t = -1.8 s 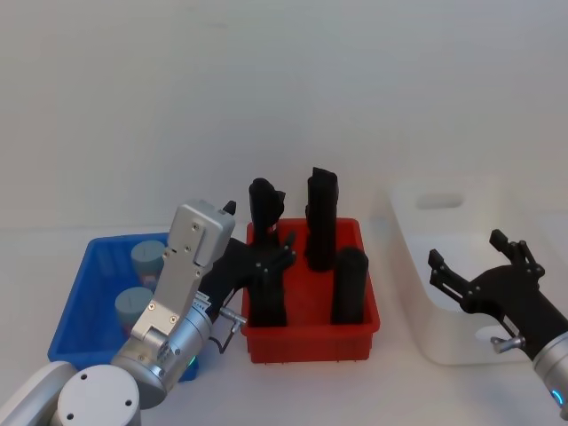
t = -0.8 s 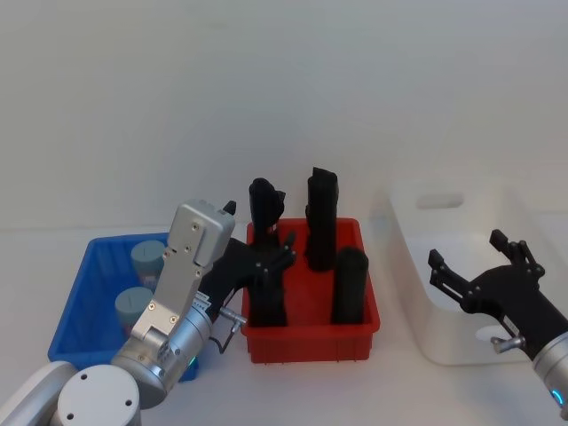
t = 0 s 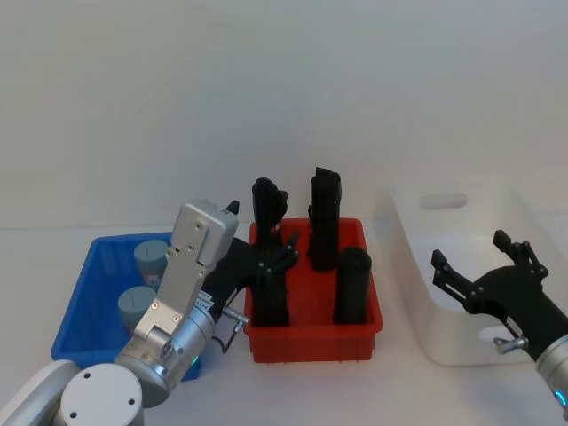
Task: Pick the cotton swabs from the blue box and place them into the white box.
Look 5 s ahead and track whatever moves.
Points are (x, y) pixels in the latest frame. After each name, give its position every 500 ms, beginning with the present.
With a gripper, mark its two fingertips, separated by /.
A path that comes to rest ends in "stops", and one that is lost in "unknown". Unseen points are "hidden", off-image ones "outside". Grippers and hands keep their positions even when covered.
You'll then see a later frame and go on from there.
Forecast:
robot's right gripper: (435, 257)/(494, 237) (435, 257)/(494, 237) (435, 256)/(494, 237) (423, 261)/(478, 237) (408, 279)/(453, 248) (381, 293)/(416, 254) (350, 294)/(382, 253) (334, 287)/(367, 246) (326, 278)/(362, 239) (323, 278)/(360, 244) (328, 272)/(353, 250)

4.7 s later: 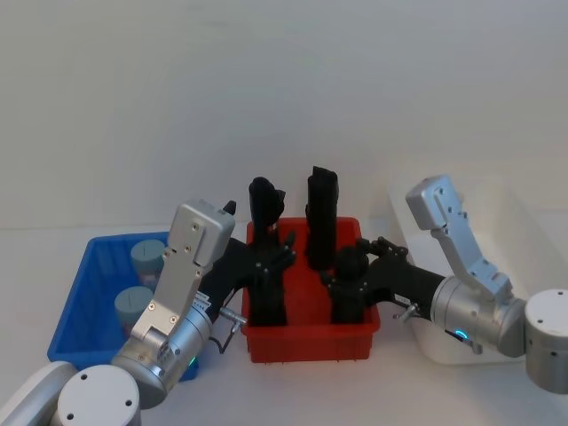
black garbage bag roll: (350, 288) (351, 286) (353, 283) (359, 248) (394, 180) (453, 149) (472, 185) (473, 267) (491, 301) stops
robot's left gripper: (233, 210)/(289, 238) (233, 210)/(289, 238) (233, 210)/(289, 238) (233, 210)/(289, 238) (233, 210)/(289, 238) (233, 210)/(289, 238) (233, 210)/(289, 238) (233, 210)/(289, 238) (218, 208)/(275, 235) (157, 236)/(216, 255) (108, 290)/(166, 302)
robot's right gripper: (324, 277)/(359, 246) (332, 270)/(350, 253) (334, 262)/(349, 250) (346, 215)/(361, 203) (387, 146)/(406, 134) (447, 118)/(468, 108) (460, 155)/(480, 147) (444, 175)/(486, 160) (437, 182)/(492, 162) (422, 181)/(475, 156) (399, 190)/(450, 160)

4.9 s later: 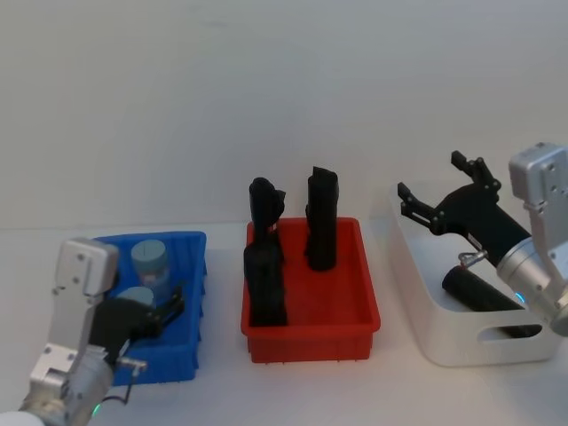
robot's left gripper: (115, 281)/(174, 294) (91, 299)/(149, 310) (97, 295)/(153, 309) (101, 297)/(155, 312) (104, 301)/(159, 316) (105, 303)/(159, 318) (99, 302)/(153, 316) (102, 300)/(154, 313) (107, 300)/(157, 312) (109, 302)/(159, 316) (116, 304)/(154, 315)
robot's right gripper: (402, 189)/(453, 159) (393, 194)/(443, 162) stops

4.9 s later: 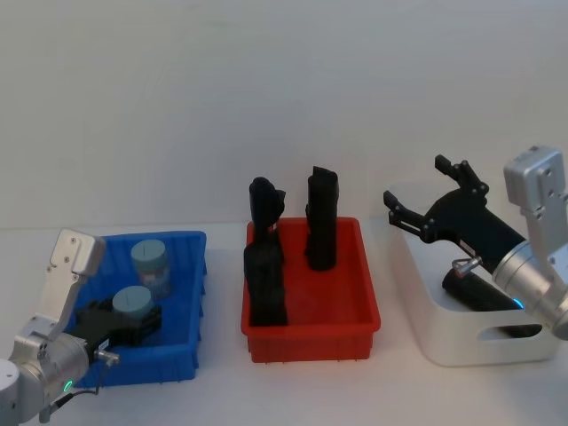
cotton swab jar with blue lid: (137, 316) (137, 312) (138, 309) (147, 261) (161, 213) (194, 200) (228, 186) (252, 186) (270, 198) (280, 206) (280, 211)
robot's left gripper: (114, 304)/(156, 315) (119, 305)/(152, 314) (119, 298)/(152, 307) (119, 250)/(154, 259) (145, 197)/(182, 209) (191, 171)/(227, 187) (218, 163)/(255, 180) (236, 168)/(272, 186) (257, 179)/(291, 200) (265, 187)/(299, 208) (267, 191)/(300, 212)
robot's right gripper: (389, 197)/(438, 163) (389, 197)/(438, 163) (389, 197)/(438, 163) (389, 197)/(438, 163) (375, 211)/(420, 173) (341, 236)/(377, 192) (309, 251)/(338, 205) (296, 246)/(323, 201) (288, 245)/(314, 196) (284, 256)/(308, 200) (278, 259)/(301, 200)

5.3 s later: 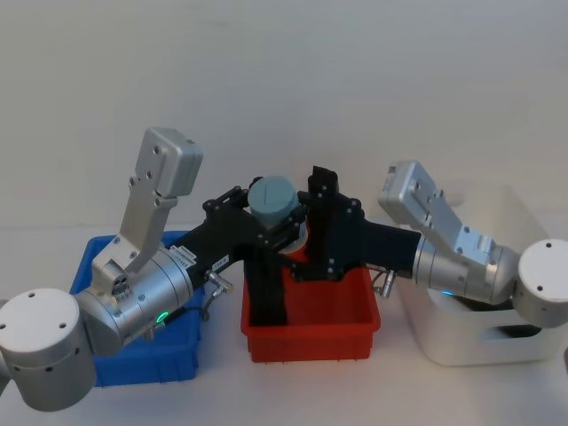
cotton swab jar with blue lid: (278, 214) (276, 216) (275, 217) (275, 217) (275, 217) (275, 217) (278, 218) (313, 206) (364, 194) (417, 192) (439, 206)
robot's left gripper: (265, 194)/(299, 215) (262, 196)/(296, 217) (263, 197)/(297, 218) (263, 197)/(297, 218) (263, 197)/(297, 219) (262, 197)/(297, 219) (253, 193)/(304, 225) stops
robot's right gripper: (278, 257)/(301, 199) (272, 261)/(295, 204) (266, 261)/(289, 204) (266, 251)/(283, 211) (267, 249)/(282, 211) (266, 250)/(281, 212) (268, 249)/(284, 211) (301, 233)/(320, 198) (355, 218)/(379, 189) (408, 211)/(437, 189) (429, 216)/(460, 199)

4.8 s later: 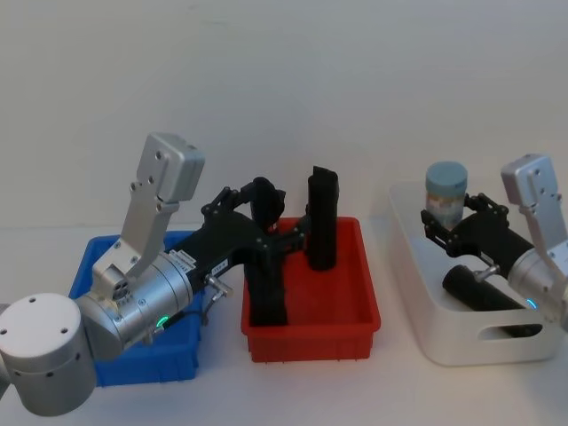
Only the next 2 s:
cotton swab jar with blue lid: (446, 195) (430, 223) (415, 251) stops
robot's right gripper: (428, 215)/(459, 198) (425, 210)/(455, 193) (415, 207)/(459, 183) stops

